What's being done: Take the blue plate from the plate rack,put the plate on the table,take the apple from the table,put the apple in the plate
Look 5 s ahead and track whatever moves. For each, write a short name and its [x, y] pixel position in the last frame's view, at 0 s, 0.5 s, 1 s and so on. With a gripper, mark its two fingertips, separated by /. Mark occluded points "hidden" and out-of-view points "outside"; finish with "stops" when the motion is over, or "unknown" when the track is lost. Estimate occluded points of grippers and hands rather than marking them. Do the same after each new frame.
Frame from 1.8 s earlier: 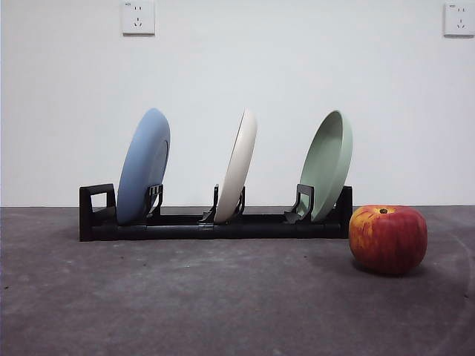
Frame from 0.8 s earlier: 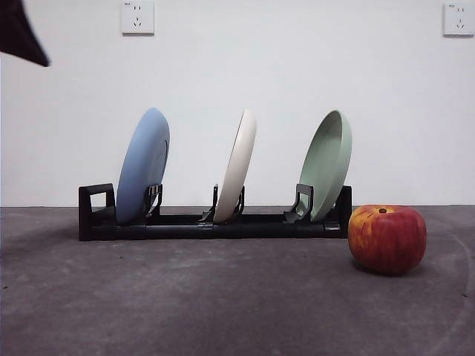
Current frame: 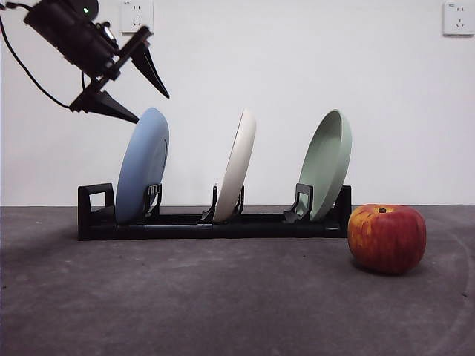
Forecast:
blue plate: [143, 166] [143, 166] [145, 163] [146, 116] [133, 49] [152, 115] [180, 223] [183, 275] [183, 280] stops
left gripper: [140, 122]/[168, 98] [145, 119]/[168, 110] [158, 113]/[169, 112] [156, 63]/[164, 65] outside outside [225, 213]/[226, 224] [229, 285]/[231, 297] outside outside outside
right gripper: outside outside outside outside outside outside outside outside [393, 141]/[474, 156] [364, 180]/[447, 192] [345, 231]/[424, 237]

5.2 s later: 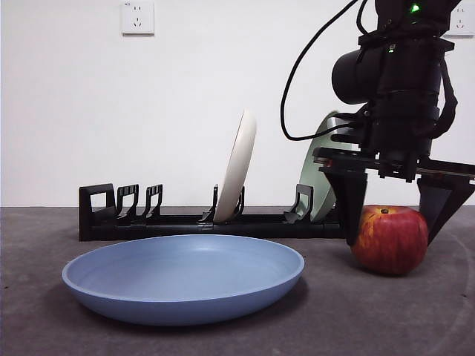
red apple: [389, 240] [341, 162] [213, 173] [206, 243] [201, 245] [195, 245] stops
right gripper: [351, 245]/[426, 247] [303, 164]/[376, 169] [169, 171]/[250, 190] [161, 249]/[243, 258] [156, 251]/[239, 260] [142, 185]/[242, 197] outside outside outside outside outside

